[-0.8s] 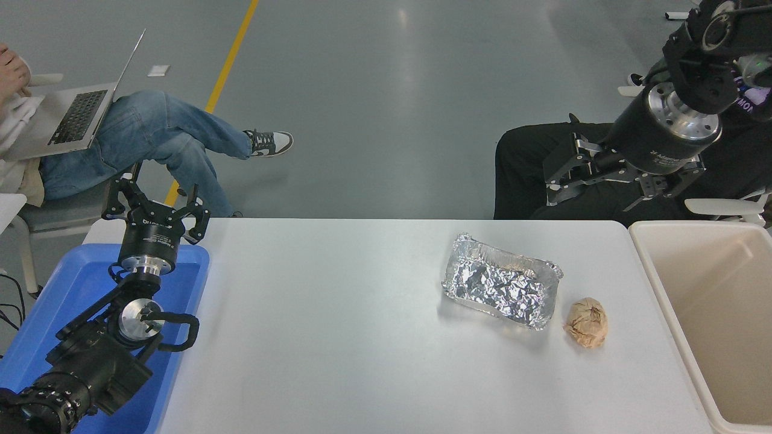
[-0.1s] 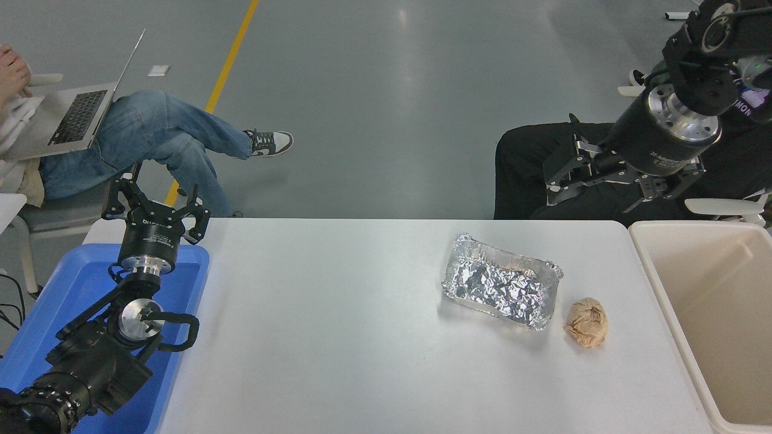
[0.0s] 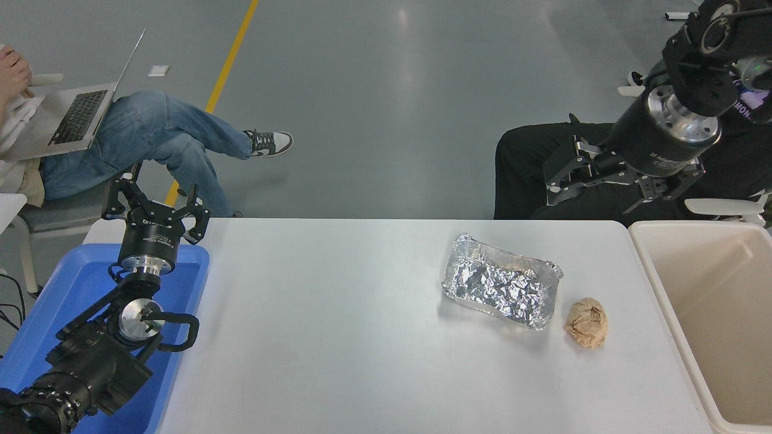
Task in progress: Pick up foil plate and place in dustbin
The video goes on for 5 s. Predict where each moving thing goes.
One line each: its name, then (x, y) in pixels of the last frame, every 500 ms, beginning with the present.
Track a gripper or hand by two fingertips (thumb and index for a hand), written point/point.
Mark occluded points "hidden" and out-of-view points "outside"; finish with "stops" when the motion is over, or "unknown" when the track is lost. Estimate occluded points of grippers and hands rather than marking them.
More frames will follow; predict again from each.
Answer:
foil plate: (502, 282) (502, 282) (502, 282) (502, 282) (502, 282) (502, 282) (502, 282) (502, 282) (499, 281) (499, 275) (503, 249)
silver laptop: (80, 108) (80, 108) (80, 108) (80, 108) (80, 108) (80, 108) (80, 108) (80, 108) (99, 105) (152, 97) (255, 79)
white wheeled chair: (18, 199) (18, 199) (18, 199) (18, 199) (18, 199) (18, 199) (18, 199) (18, 199) (23, 195) (62, 179) (156, 152)
left hand of person in white: (10, 53)/(6, 46) (11, 56)/(7, 48) (12, 58)/(8, 51) (12, 57)/(8, 50) (13, 51)/(16, 42) (46, 60)/(58, 52) (94, 85)/(109, 83) (96, 86)/(114, 81) (125, 83)/(137, 78) (175, 76)/(185, 70) (258, 59)/(269, 53)
right hand of person in white: (17, 58)/(27, 63) (17, 59)/(27, 64) (17, 61)/(27, 67) (17, 61)/(27, 66) (15, 58)/(24, 64) (12, 57)/(22, 63) outside outside outside (170, 124)/(177, 133) (282, 108)/(286, 114)
left hand of person in black: outside outside outside (639, 94)/(622, 98) (625, 119)/(608, 123) (610, 146)/(592, 149) stops
right hand of person in black: outside outside outside (633, 135)/(622, 148) (623, 152)/(610, 162) (613, 170)/(596, 176) stops
robot's right gripper: (559, 200)/(626, 207) (562, 204)/(628, 211) (562, 224)/(627, 233) (534, 242)/(588, 254) (505, 269)/(552, 282) (510, 287)/(554, 298) (525, 289)/(570, 298) (542, 300)/(553, 304) (545, 306)/(545, 306) (550, 299)/(550, 299) (560, 277)/(560, 277)

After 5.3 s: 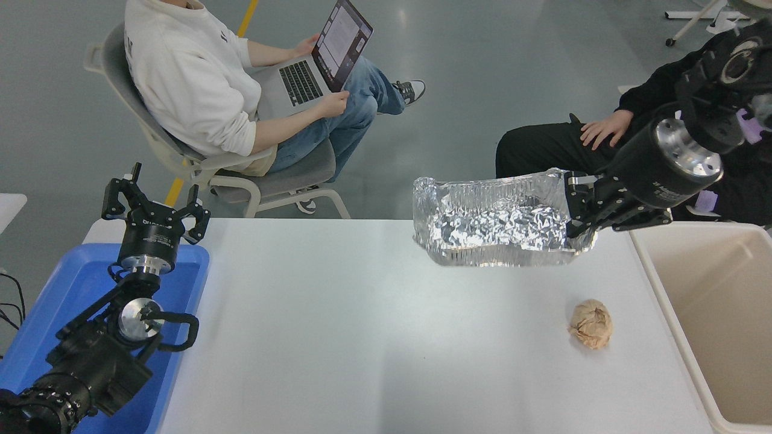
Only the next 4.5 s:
foil plate: (504, 219) (534, 181) (626, 176) (745, 205) (765, 238) (763, 265) (753, 294) (723, 332) hidden hidden
silver laptop: (316, 66) (370, 57) (421, 51) (452, 51) (469, 51) (472, 48) (448, 45) (445, 54) (451, 58) (451, 58)
white wheeled chair: (217, 145) (283, 132) (338, 123) (367, 121) (382, 120) (386, 118) (370, 119) (362, 121) stops
left hand of person in white: (308, 47)/(320, 37) (353, 39)/(364, 33) (399, 27)/(410, 28) (426, 18)/(437, 28) (442, 18)/(451, 29) (445, 17)/(451, 28) (421, 15)/(428, 25) (424, 24)/(433, 31) (427, 42)/(438, 40) (425, 45)/(436, 43)
right hand of person in white: (345, 93)/(349, 100) (401, 85)/(404, 92) (454, 79)/(457, 86) (485, 79)/(489, 85) (501, 81)/(505, 87) (506, 77)/(510, 83) (486, 65)/(490, 71) (483, 81)/(487, 86) (478, 73)/(484, 77) (439, 3)/(450, 1)
left hand of person in black: (610, 146)/(592, 149) outside outside (610, 146)/(592, 149) (614, 125)/(594, 128) (619, 92)/(595, 94) outside (505, 61)/(498, 59) (507, 63)/(498, 74) (507, 63)/(497, 75)
right hand of person in black: outside outside outside (612, 170)/(594, 175) (613, 170)/(596, 175) (609, 175)/(592, 180) (597, 180)/(579, 188) (590, 172)/(572, 180) (588, 172)/(570, 179) (596, 175)/(578, 181)
robot's right gripper: (572, 241)/(572, 241) (604, 187)/(604, 187) (701, 195)/(701, 195) outside outside outside outside outside outside outside

